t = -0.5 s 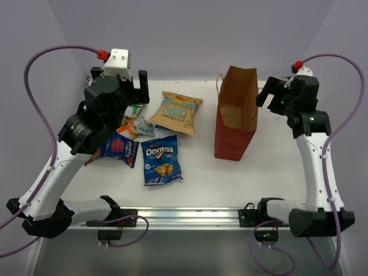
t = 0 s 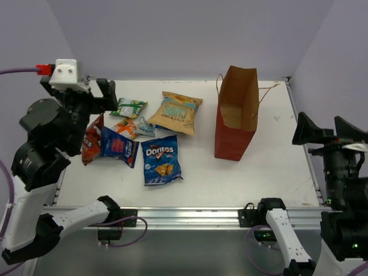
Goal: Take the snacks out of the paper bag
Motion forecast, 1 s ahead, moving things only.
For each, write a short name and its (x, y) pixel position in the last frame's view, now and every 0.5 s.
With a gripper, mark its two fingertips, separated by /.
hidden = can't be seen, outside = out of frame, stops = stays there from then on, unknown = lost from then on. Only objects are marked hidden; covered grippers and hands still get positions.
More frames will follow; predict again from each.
robot's left gripper: (80, 80)/(113, 81) (35, 109)/(70, 107) (18, 130)/(54, 125)
robot's right gripper: (303, 110)/(337, 113) (298, 127)/(333, 128) (300, 128)/(336, 127)

